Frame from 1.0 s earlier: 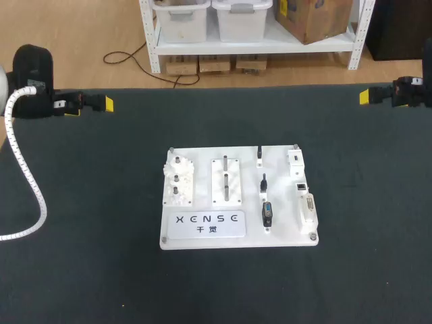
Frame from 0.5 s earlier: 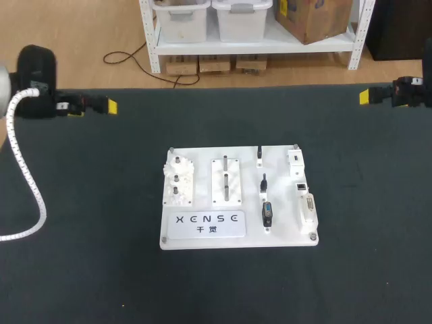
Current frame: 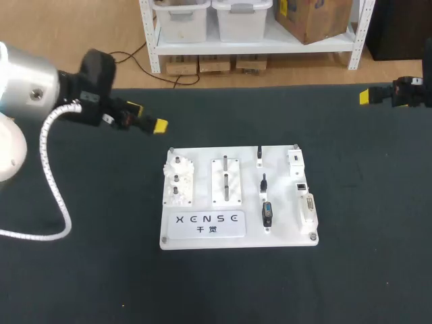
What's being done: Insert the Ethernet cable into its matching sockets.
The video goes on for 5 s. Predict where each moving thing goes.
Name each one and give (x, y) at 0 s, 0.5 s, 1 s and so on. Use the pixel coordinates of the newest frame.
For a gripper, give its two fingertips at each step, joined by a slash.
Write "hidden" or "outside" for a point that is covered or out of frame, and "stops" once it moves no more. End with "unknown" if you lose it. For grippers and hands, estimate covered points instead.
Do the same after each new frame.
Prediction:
robot's left gripper: (140, 112)/(163, 127) (183, 137)/(190, 167) (198, 150)/(197, 185) (205, 160)/(206, 195) (210, 160)/(210, 194) stops
robot's right gripper: (363, 100)/(392, 102) (363, 100)/(392, 102) (363, 100)/(392, 102) (363, 100)/(392, 102) (363, 100)/(392, 102) (318, 109)/(350, 114) (264, 139)/(303, 142) (250, 173)/(292, 170) (247, 183)/(288, 179) (254, 185)/(280, 182) (263, 184)/(269, 183)

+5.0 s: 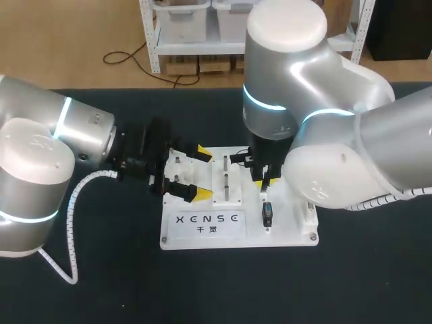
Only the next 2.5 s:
black Ethernet plug: (265, 184) (277, 170) (300, 169) (302, 172) (303, 175) (304, 178)
robot's right gripper: (263, 184)/(269, 183) (273, 172)/(279, 171) (298, 170)/(304, 169) (301, 175)/(307, 175) (301, 177)/(307, 176) (301, 179)/(307, 178)

